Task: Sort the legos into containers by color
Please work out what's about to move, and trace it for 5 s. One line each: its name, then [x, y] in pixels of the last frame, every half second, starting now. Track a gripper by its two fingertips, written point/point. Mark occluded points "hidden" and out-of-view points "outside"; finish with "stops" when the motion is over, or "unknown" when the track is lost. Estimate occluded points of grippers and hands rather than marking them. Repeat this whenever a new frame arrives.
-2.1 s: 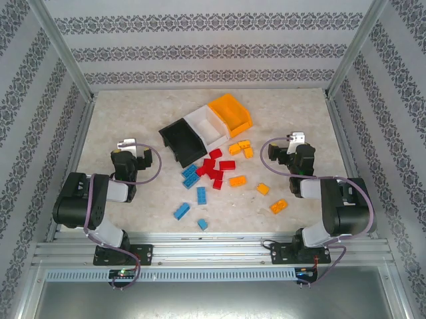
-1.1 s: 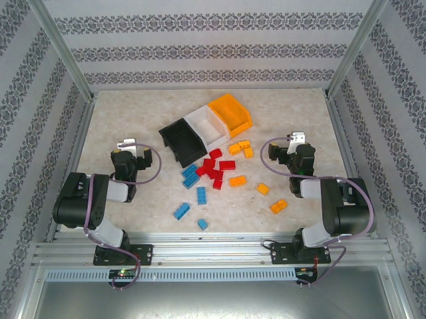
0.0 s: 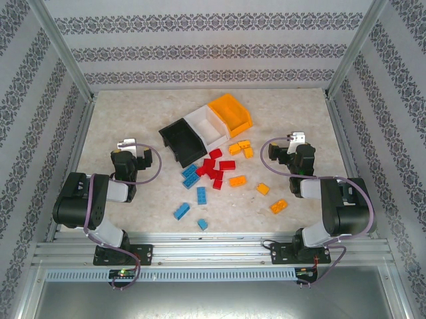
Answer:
black bin: [183, 142] [183, 142] [183, 142] [183, 142] [184, 142] [184, 142] [187, 140] [190, 139] stops
white bin: [207, 128] [207, 128] [207, 128] [207, 128] [207, 128] [208, 128] [211, 129] [217, 132] [221, 134] stops
orange bin: [231, 115] [231, 115] [231, 115] [231, 115] [231, 115] [232, 115] [237, 119] [246, 127] [251, 131] stops
small orange lego brick: [234, 149] [234, 149] [234, 149] [234, 149] [234, 149] [234, 149] [235, 152] [236, 158] stops
small orange lego brick: [244, 144] [244, 144] [244, 144] [244, 144] [244, 144] [244, 144] [247, 153] [252, 166] [254, 175] stops
small orange lego brick: [248, 153] [248, 153] [248, 153] [248, 153] [248, 153] [248, 153] [254, 162] [264, 177] [270, 185] stops
robot's left gripper: [121, 150]/[144, 149] [117, 145]/[141, 143] [118, 131]/[142, 122] [136, 159]/[157, 149] [155, 166]/[171, 155] [166, 152]/[177, 144] [177, 138]/[179, 137] [178, 137]/[181, 136] [172, 132]/[184, 128] [157, 140]/[175, 129] [150, 158]/[168, 146]
robot's right gripper: [275, 143]/[297, 143] [283, 133]/[307, 137] [280, 128]/[299, 141] [252, 144]/[273, 151] [254, 170]/[275, 179] [252, 165]/[273, 175] [254, 164]/[275, 174] [254, 162]/[275, 172] [255, 163]/[277, 173] [270, 170]/[290, 184] [274, 190]/[291, 205]

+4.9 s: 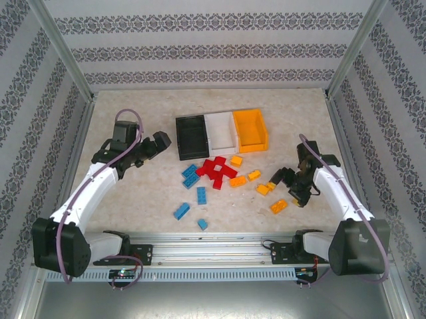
long orange lego brick: [279, 206] [279, 206] [279, 206] [278, 205] [279, 187] [280, 165] [274, 136] [256, 119] [249, 123] [248, 129] [249, 131]
robot's left gripper: [150, 154]/[167, 141] [153, 169]/[170, 156] [150, 169]/[167, 155] [145, 168]/[161, 153] [147, 167]/[162, 152] [151, 166]/[166, 150] [154, 166]/[167, 149] [153, 163]/[165, 144] [157, 170]/[171, 154] [152, 175]/[167, 158] [154, 178]/[168, 161]
robot's right gripper: [274, 185]/[291, 200] [273, 196]/[287, 210] [272, 199]/[283, 210] [274, 204]/[281, 210] [276, 190]/[282, 195] [278, 163]/[284, 168] [270, 132]/[276, 135] [253, 115]/[258, 117] [244, 122]/[250, 123] [245, 127]/[251, 128] [248, 131]/[254, 132]

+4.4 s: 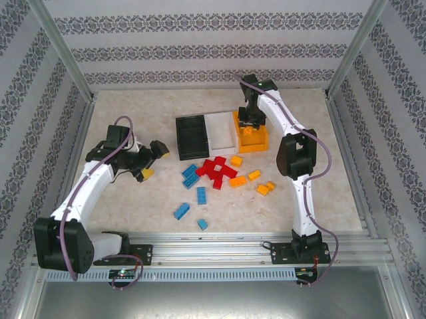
black bin: [192, 138] [193, 138] [193, 138] [193, 138] [193, 138] [192, 134] [191, 129] stops
small orange lego brick: [254, 175] [254, 175] [254, 175] [254, 175] [254, 175] [254, 175] [254, 175] [254, 175] [254, 175] [253, 162] [252, 146]
robot's left gripper: [154, 171]/[168, 154] [153, 178]/[167, 161] [155, 172]/[169, 154] [154, 171]/[168, 153] [153, 175]/[166, 157] [153, 175]/[166, 156] [154, 172]/[167, 154] [171, 171]/[187, 156] [175, 165]/[192, 151] stops
robot's right gripper: [245, 128]/[251, 129] [248, 131]/[254, 132] [247, 134]/[254, 135] [246, 134]/[253, 135] [246, 132]/[254, 133] [245, 131]/[255, 133] [249, 120]/[261, 122] [254, 165]/[267, 170] [247, 171]/[256, 179] [251, 171]/[257, 179] [252, 172]/[255, 176]

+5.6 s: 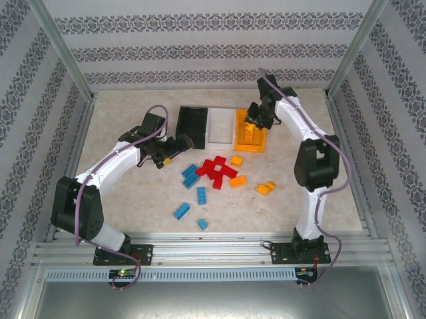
small orange lego brick: [270, 185] [270, 185] [270, 185] [270, 185] [270, 185] [270, 179] [258, 153] [248, 131] [250, 129] [252, 127] [252, 125]
robot's left gripper: [172, 160]/[190, 148] [164, 165]/[184, 154] [168, 164]/[188, 153] [179, 163]/[198, 153] [175, 162]/[195, 153] [172, 167]/[193, 157] [173, 165]/[193, 156] [167, 168]/[188, 159] [164, 172]/[185, 163] [166, 173]/[186, 164] [167, 170]/[187, 161]
robot's right gripper: [249, 123]/[253, 126] [246, 128]/[254, 130] [256, 135]/[267, 139] [265, 186]/[278, 194] [263, 182]/[272, 192] [265, 184]/[269, 189] [249, 135]/[254, 140] [241, 128]/[246, 131] [249, 127]/[255, 130] [248, 128]/[259, 132] [253, 140]/[266, 144]

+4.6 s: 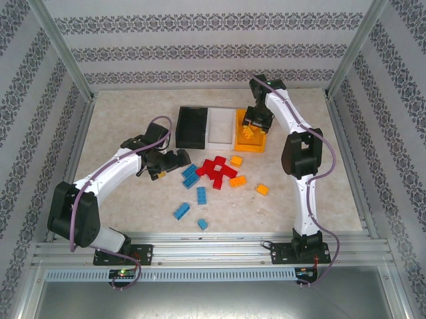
small orange lego brick: [262, 189] [262, 189] [262, 189] [262, 189] [262, 173] [258, 142] [252, 132] [251, 135] [251, 136] hidden hidden
robot's left gripper: [166, 173]/[186, 164] [168, 170]/[188, 160] [174, 167]/[194, 157] [171, 168]/[191, 158] [171, 169]/[191, 158] [170, 167]/[190, 156] [163, 172]/[183, 161] [162, 177]/[182, 166] [160, 180]/[181, 171] [161, 182]/[180, 172] [158, 179]/[178, 169]
robot's right gripper: [248, 128]/[260, 132] [256, 149]/[271, 154] [256, 184]/[270, 192] [255, 186]/[265, 192] [256, 182]/[263, 187] [256, 128]/[262, 133] [243, 131]/[251, 136] [242, 131]/[253, 138] [238, 152]/[253, 157] [228, 180]/[247, 176] [230, 183]/[248, 178]

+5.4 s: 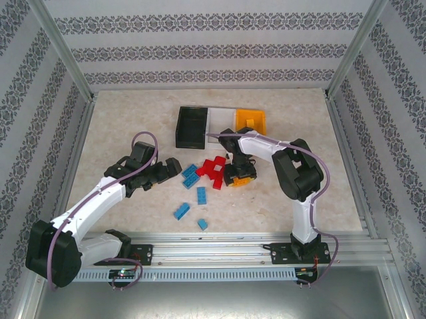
long orange lego brick: [242, 181] [242, 177] [257, 132] [254, 119] [251, 121] [247, 128] hidden [246, 129] stops
long blue lego brick: [182, 211] [182, 211] [182, 211] [182, 211] [182, 211] [182, 211] [182, 211] [182, 211] hidden hidden [191, 125]
robot's left gripper: [158, 179]/[178, 169] [158, 181]/[178, 170] [161, 175]/[181, 166] [157, 178]/[178, 170] [155, 179]/[177, 171] [157, 180]/[178, 172] [159, 181]/[180, 173] [173, 197]/[192, 203] [173, 208]/[185, 214] [177, 210]/[182, 212] [183, 136]/[188, 135]
robot's right gripper: [232, 185]/[247, 181] [234, 180]/[247, 177] [246, 130]/[260, 132] [244, 116]/[256, 119] [244, 118]/[257, 121] [243, 119]/[259, 122] [241, 128]/[258, 131] [238, 154]/[255, 157] [240, 160]/[257, 163] [242, 158]/[259, 162] [242, 156]/[259, 161]

